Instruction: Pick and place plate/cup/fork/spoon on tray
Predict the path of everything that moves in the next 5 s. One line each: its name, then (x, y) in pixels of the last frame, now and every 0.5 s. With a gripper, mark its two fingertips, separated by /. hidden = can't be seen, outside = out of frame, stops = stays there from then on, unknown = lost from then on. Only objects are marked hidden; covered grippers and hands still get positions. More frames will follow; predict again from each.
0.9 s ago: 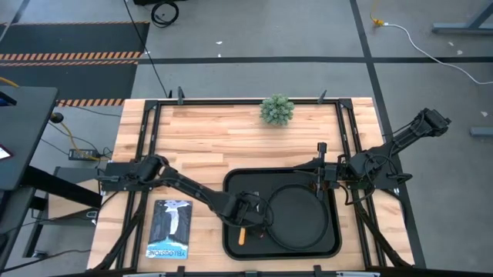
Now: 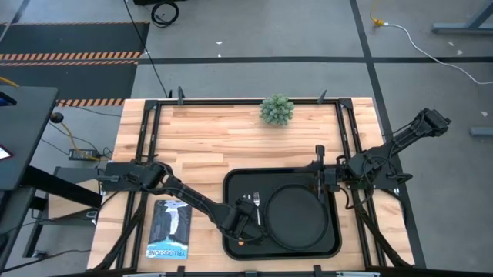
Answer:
robot's left gripper: (245, 221)/(248, 223) (246, 203)/(250, 206) (247, 208)/(249, 210) (241, 212)/(249, 217) (244, 215)/(250, 218) (245, 216)/(247, 217) (245, 215)/(248, 215) (249, 208)/(252, 208) (249, 208)/(254, 208) (246, 203)/(252, 205) (260, 174)/(263, 180)

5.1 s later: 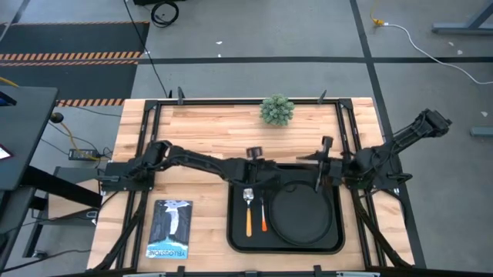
robot's left gripper: (264, 167)/(266, 173) (258, 152)/(258, 158) (261, 172)/(261, 178) (250, 176)/(250, 183) (228, 159)/(229, 167) (204, 155)/(205, 162) (189, 168)/(188, 171) stops
robot's right gripper: (296, 164)/(296, 161) (310, 144)/(311, 141) (311, 158)/(311, 155) (311, 158)/(311, 155) (313, 152)/(314, 150) (315, 145)/(315, 143) stops

